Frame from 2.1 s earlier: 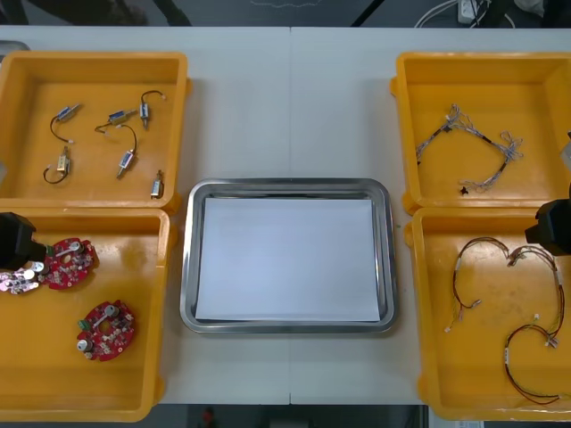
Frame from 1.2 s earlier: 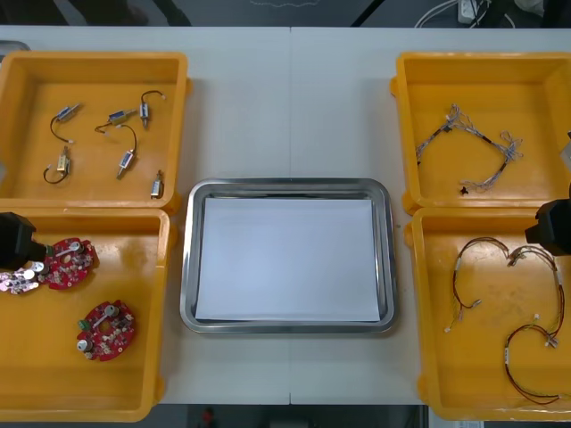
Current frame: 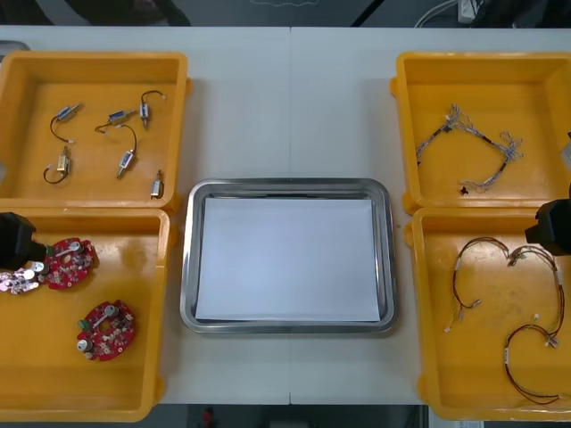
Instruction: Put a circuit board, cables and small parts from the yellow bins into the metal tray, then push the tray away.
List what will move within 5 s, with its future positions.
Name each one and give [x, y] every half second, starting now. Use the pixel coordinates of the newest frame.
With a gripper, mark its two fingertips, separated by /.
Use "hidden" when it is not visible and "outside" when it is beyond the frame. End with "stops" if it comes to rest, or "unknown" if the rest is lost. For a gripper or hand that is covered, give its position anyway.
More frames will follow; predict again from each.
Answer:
robot's left gripper: [41, 256]/[5, 260] [41, 256]/[5, 260] [41, 256]/[5, 260] [41, 259]/[5, 262] [33, 262]/[1, 253] [24, 266]/outside [14, 260]/outside [32, 270]/[15, 249] [39, 283]/[23, 262] [45, 288]/[30, 267] [39, 281]/[35, 274]
robot's right gripper: [528, 238]/[562, 236] [528, 238]/[562, 236] [528, 238]/[562, 236] [528, 238]/[562, 237] [543, 250]/outside [559, 269]/outside [560, 262]/outside [551, 281]/outside [546, 280]/outside [535, 288]/[564, 290] [542, 290]/[554, 291]

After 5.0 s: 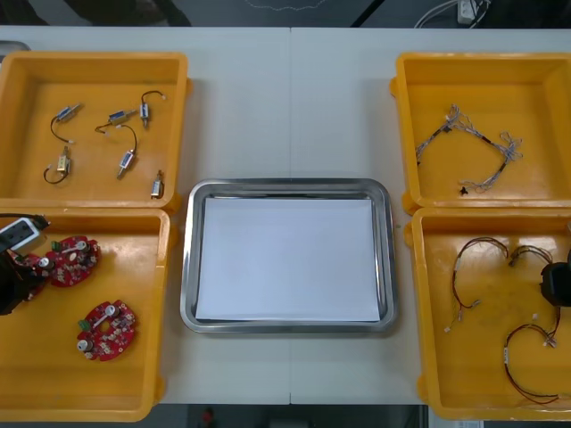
red round circuit board: [23, 276] [22, 276] [18, 267] [34, 267] [90, 264] [157, 265] [191, 272] [205, 281] [220, 289] [227, 292] [228, 292]
red, black and yellow cable: [541, 288] [557, 284] [569, 264] [558, 246] [534, 240] [523, 235] [520, 234] [514, 235] [508, 236] [487, 241] [456, 250]
robot's left gripper: [39, 281]/[35, 274] [41, 281]/[36, 275] [29, 271]/[25, 264] [56, 273]/[53, 264] [108, 263]/[104, 254] [182, 269]/[177, 261] [231, 273]/[225, 266] [237, 276]/[229, 272] [246, 286]/[238, 282] [247, 286]/[240, 282] [257, 292]/[232, 279]
robot's right gripper: [542, 290]/[554, 291] [565, 293]/[566, 293] outside outside [549, 235]/[550, 235] [541, 227]/[542, 227] [543, 227]/[543, 227] [543, 227]/[543, 227] [535, 229]/[536, 228] [481, 227]/[481, 226] [462, 231]/[463, 231]

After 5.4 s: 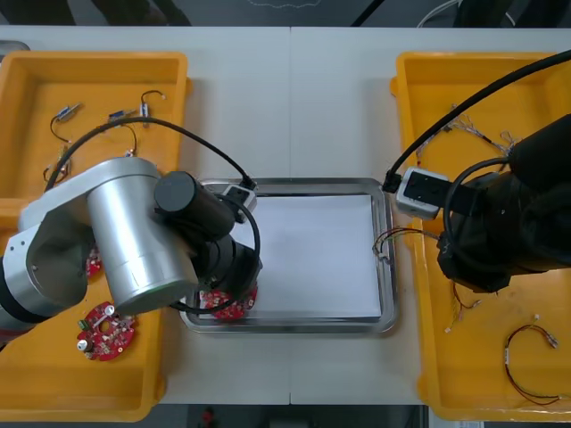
red, black and yellow cable: [431, 257] [377, 261] [334, 271] [318, 283] [314, 284] stops
robot's left gripper: [250, 275]/[223, 264] [203, 221]/[171, 217] [129, 172]/[96, 172] [92, 148]/[60, 149] [80, 119]/[50, 114] [68, 110]/[41, 102] [70, 105]/[45, 102] [67, 115]/[43, 103] [71, 115]/[46, 105] [81, 120]/[57, 112] [86, 121]/[63, 115]
robot's right gripper: [443, 243]/[443, 242] [384, 247]/[384, 247] [337, 256]/[337, 255] [322, 277]/[322, 277] [321, 282]/[321, 281] [322, 290]/[325, 261] [359, 259]/[366, 229] [370, 202]/[390, 175] [443, 173]/[474, 157] [493, 151]/[529, 148] [518, 146]/[552, 157]

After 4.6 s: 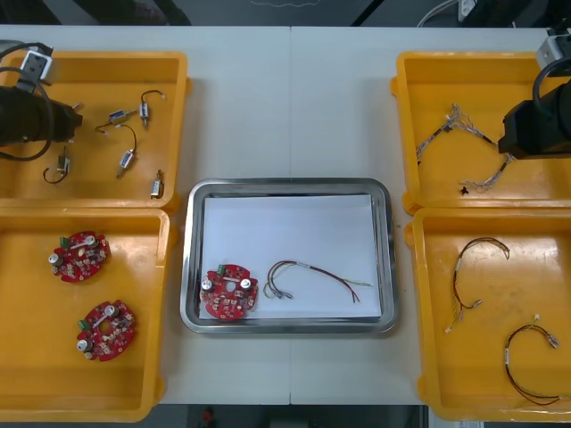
grey twisted wire harness: [496, 166] [496, 166] [496, 166] [496, 166] [496, 166] [495, 166] [499, 164] [510, 159] [519, 145] [518, 120] [507, 97]
small blue solenoid with wire: [64, 119] [66, 119] [73, 121] [69, 120] [76, 118] [98, 120] [134, 139] [193, 184] [215, 207] [220, 222] [221, 227]
robot's left gripper: [84, 121]/[60, 113] [87, 122]/[64, 116] [81, 121]/[73, 119] [72, 125]/[65, 121] [75, 112]/[67, 109] [92, 109]/[83, 106] [143, 125]/[133, 121] [202, 185]/[192, 183] [216, 209]/[207, 207] [226, 222]/[217, 220] [235, 226]/[208, 218]
robot's right gripper: [503, 149]/[539, 148] [519, 147]/[552, 160] [531, 153]/[563, 169] [515, 145]/[541, 162] [492, 158]/[514, 175] [483, 172]/[505, 188] [492, 181]/[493, 182] [513, 169]/[514, 169] [525, 157]/[526, 157] [526, 121]/[527, 122] [514, 100]/[515, 100]

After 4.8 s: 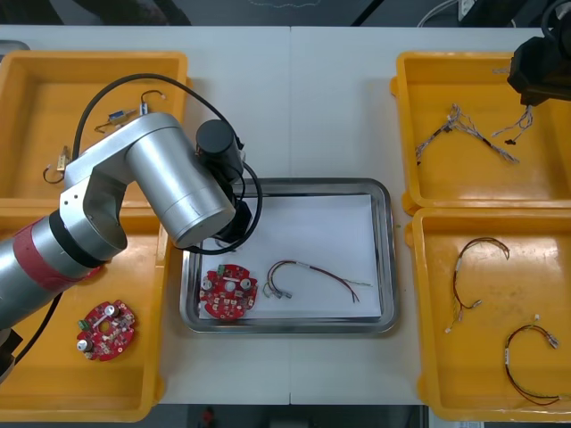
grey twisted wire harness: [517, 105] [492, 86] [485, 78] [436, 84] [395, 110] [364, 167] [335, 215] [326, 228] [323, 234] stops
small silver solenoid with wire: [61, 166] [61, 166] hidden hidden [61, 166] [61, 166] [61, 166] [59, 165] [50, 161] [42, 148] [94, 167]
robot's left gripper: [229, 225]/[214, 221] [236, 224]/[209, 216] [223, 202]/[192, 197] [139, 141]/[106, 145] [74, 154]/[42, 149] [65, 152]/[35, 148] [74, 162]/[47, 158] [75, 163]/[59, 161] [71, 165]/[64, 164] [61, 148]/[53, 145] [111, 141]/[102, 139]
robot's right gripper: [525, 104]/[526, 104] [501, 86]/[501, 86] [492, 80]/[493, 80] [463, 78]/[463, 78] [397, 104]/[398, 104] [350, 164]/[351, 163] [343, 206]/[344, 206] [329, 216]/[329, 215] [326, 230]/[327, 218] [337, 241]/[337, 212] [361, 217]/[364, 186]

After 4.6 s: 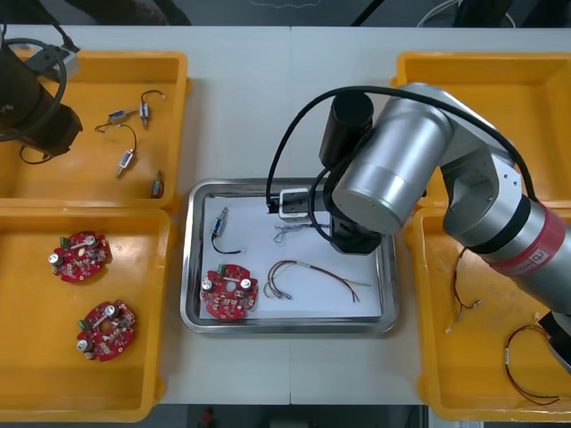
small silver solenoid with wire: [40, 145] [108, 172] [175, 199] [220, 218] [230, 226] stops
robot's left gripper: [64, 148]/[56, 144] [130, 145]/[121, 143] [200, 189]/[191, 188] [240, 209]/[231, 209] [255, 221]/[231, 219] [252, 209]/[222, 208] [192, 152]/[160, 159] [108, 150]/[74, 151] [25, 197]/outside [4, 242]/outside outside
robot's right gripper: [344, 239]/[345, 209] [363, 209]/[366, 177] [408, 175]/[429, 149] [465, 179]/[497, 164] [529, 205]/[566, 197] [555, 233]/outside [551, 236]/outside [520, 242]/[553, 232] [444, 269]/[469, 248] [386, 293]/[402, 262] [330, 312]/[341, 280]

